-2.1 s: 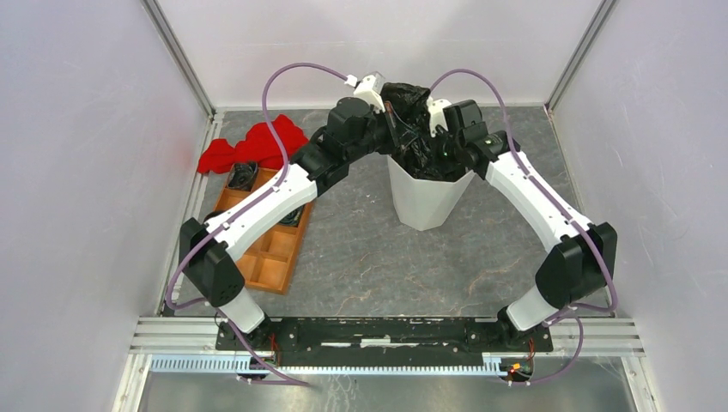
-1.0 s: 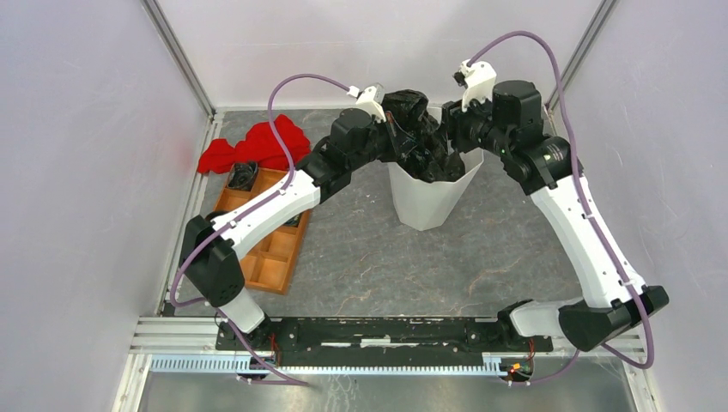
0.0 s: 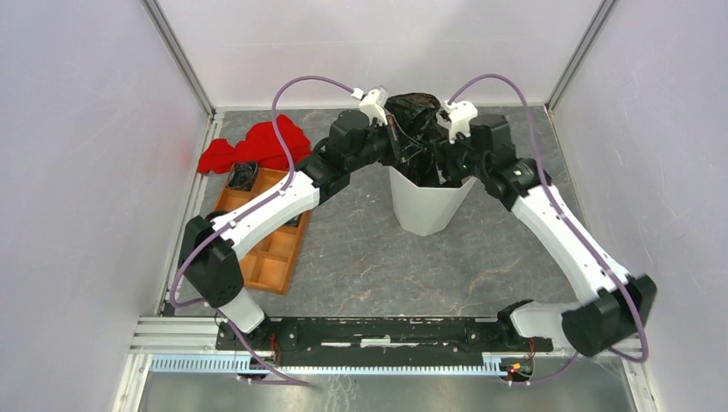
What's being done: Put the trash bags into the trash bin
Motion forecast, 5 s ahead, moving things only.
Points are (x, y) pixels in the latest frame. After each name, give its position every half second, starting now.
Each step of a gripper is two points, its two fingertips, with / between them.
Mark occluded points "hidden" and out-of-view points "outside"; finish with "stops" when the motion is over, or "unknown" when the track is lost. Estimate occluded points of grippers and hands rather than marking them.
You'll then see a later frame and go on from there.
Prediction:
black trash bag: (424, 140) (417, 147) (430, 145) (435, 143) (435, 139) (430, 135) (431, 133) (432, 134) (434, 136) (438, 134) (441, 134)
robot's left gripper: (422, 148)/(422, 148) (400, 152)/(421, 153) (390, 145)/(414, 147) (407, 142)/(426, 143) (413, 142)/(413, 142) (389, 134)/(389, 134) (396, 131)/(396, 131) (391, 140)/(393, 139) (361, 143)/(381, 141) (393, 136)/(408, 134) (398, 130)/(410, 129)
robot's right gripper: (433, 166)/(453, 157) (431, 146)/(460, 139) (422, 133)/(438, 132) (434, 133)/(451, 131) (461, 127)/(491, 125) (456, 140)/(494, 135) (433, 158)/(446, 155) (461, 129)/(461, 129) (473, 129)/(473, 129) (480, 127)/(480, 127) (483, 127)/(483, 127)

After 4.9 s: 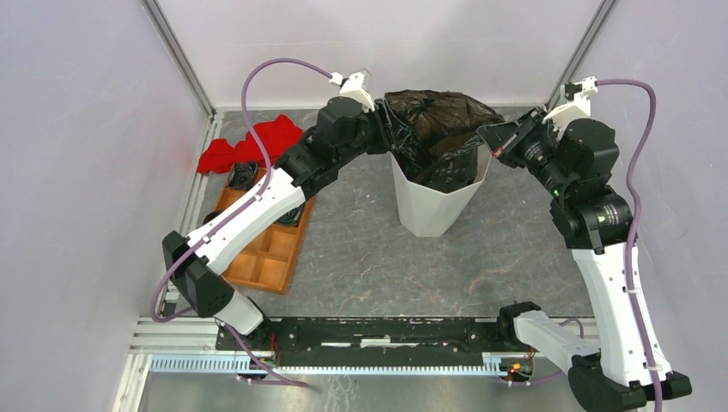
black trash bag: (440, 134) (441, 135) (435, 138) (432, 148) (428, 145) (432, 142) (441, 142) (442, 141) (441, 141) (435, 146) (435, 147)
robot's left gripper: (396, 131)/(409, 130) (407, 129)/(407, 129) (374, 142)/(374, 142) (369, 164)/(369, 164) (387, 167)/(387, 167) (406, 160)/(406, 160) (418, 159)/(418, 159) (374, 154)/(397, 151) (371, 118)/(399, 117) (396, 136)/(396, 136) (393, 134)/(393, 134)
robot's right gripper: (482, 127)/(482, 127) (491, 131)/(491, 131) (523, 148)/(523, 148) (518, 169)/(518, 169) (485, 157)/(490, 156) (478, 145)/(517, 130) (448, 125)/(479, 106) (455, 113)/(455, 113) (455, 118)/(455, 118) (453, 136)/(453, 136) (458, 128)/(482, 120)

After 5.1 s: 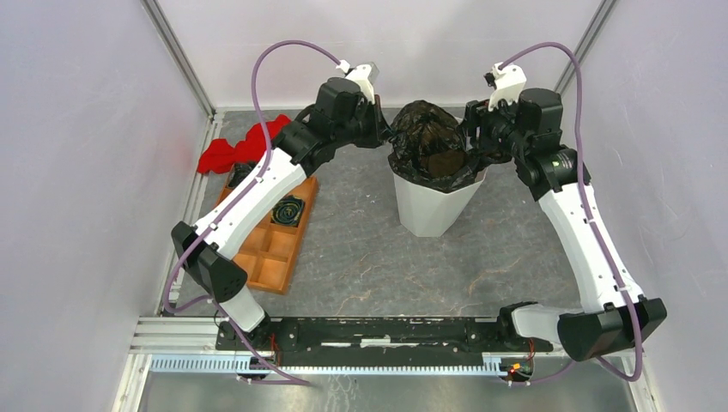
robot's left gripper: (392, 133)/(392, 133) (388, 130)/(388, 130) (369, 123)/(369, 123) (380, 138)/(380, 138) (384, 151)/(384, 151) (380, 165)/(380, 165) (358, 168)/(377, 166) (362, 160)/(382, 158) (376, 170)/(387, 152) (385, 163)/(387, 159) (397, 172)/(397, 172)
robot's right gripper: (459, 126)/(482, 119) (464, 118)/(464, 118) (468, 112)/(468, 112) (470, 111)/(470, 111) (474, 131)/(474, 131) (484, 128)/(496, 128) (500, 135)/(537, 133) (511, 156)/(541, 165) (504, 150)/(524, 157) (494, 156)/(513, 160) (485, 165)/(518, 166)

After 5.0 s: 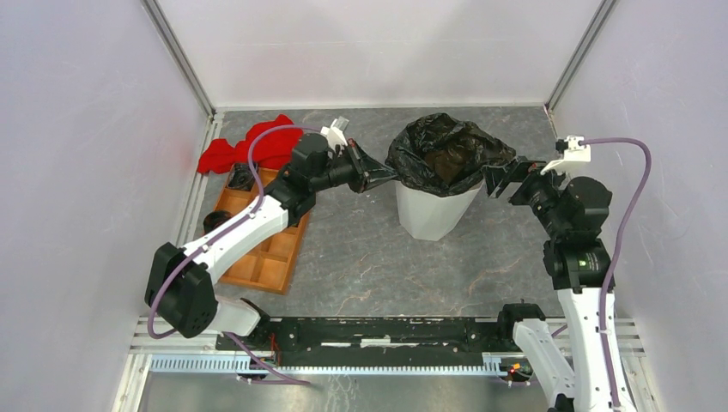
black trash bag: (447, 154) (448, 156) (449, 158) (449, 162) (446, 169) (443, 172) (442, 172) (435, 178) stops
robot's left gripper: (397, 173)/(397, 173) (407, 188)/(407, 188) (405, 193)/(405, 193) (409, 200)/(409, 200) (403, 207)/(403, 207) (401, 213)/(401, 213) (400, 214)/(400, 214) (400, 214)/(400, 214) (380, 212)/(389, 211) (343, 201)/(354, 196) (366, 199)/(376, 190)
robot's right gripper: (485, 166)/(517, 167) (479, 166)/(502, 166) (492, 176)/(492, 176) (487, 193)/(487, 193) (481, 204)/(481, 204) (508, 195)/(526, 194) (502, 154)/(515, 155) (470, 190)/(473, 190) (509, 159)/(532, 162) (418, 146)/(427, 141) (421, 178)/(424, 176)

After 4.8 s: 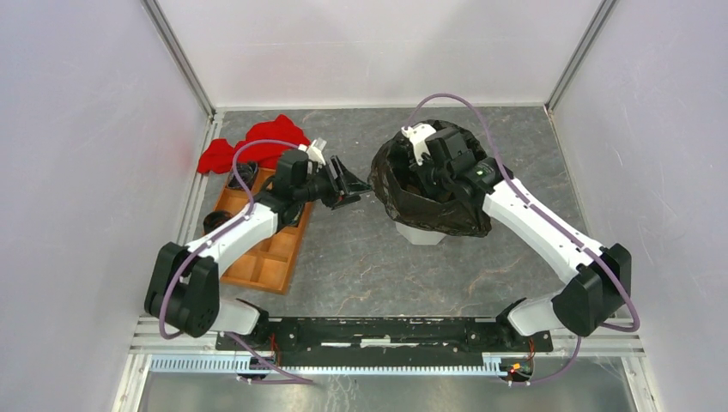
black trash bag: (432, 179) (436, 180) (434, 180) (434, 180) (435, 174) (435, 172) (433, 172) (433, 172) (463, 176) (498, 176) (534, 174)
white trash bin: (430, 189) (431, 189) (431, 189) (431, 189) (432, 183) (432, 181) (432, 181) (432, 181) (459, 186) (490, 187) (524, 187)
robot's left gripper: (360, 197)/(371, 188) (380, 215)/(391, 206) (370, 216)/(385, 205) (376, 219)/(392, 208) (386, 218)/(403, 208) (379, 219)/(398, 209) (340, 212)/(360, 201) (353, 195)/(365, 178) (398, 201)/(410, 185) (435, 209)/(447, 193) (475, 202)/(487, 185)
robot's right gripper: (424, 186)/(426, 185) (408, 158)/(412, 156) (413, 178)/(436, 166) (404, 192)/(428, 178) (403, 187)/(431, 176) (411, 176)/(441, 164) (418, 163)/(449, 150) (428, 157)/(461, 143) (436, 183)/(465, 165) (440, 183)/(470, 165) (446, 186)/(476, 168)

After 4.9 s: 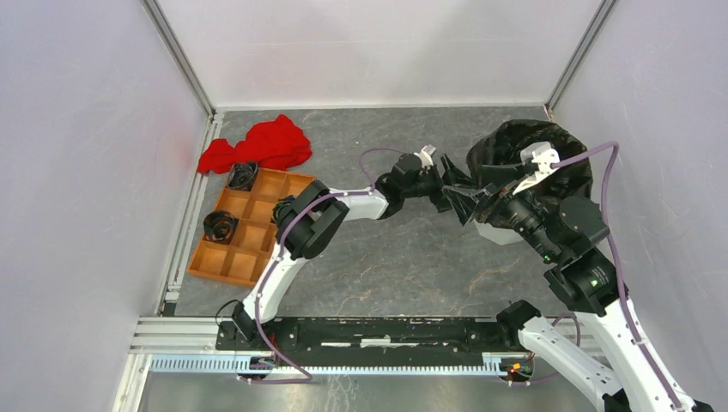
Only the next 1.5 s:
black trash bag: (529, 174) (557, 174) (565, 174) (564, 174)
white trash bin: (519, 187) (545, 187) (553, 187) (553, 187)
robot's left gripper: (467, 203)/(479, 187) (495, 199)/(507, 181) (425, 196)/(439, 180) (321, 135)/(342, 140)
robot's right gripper: (445, 184)/(475, 166) (440, 202)/(466, 184) (433, 205)/(459, 183) (463, 184)/(498, 168)

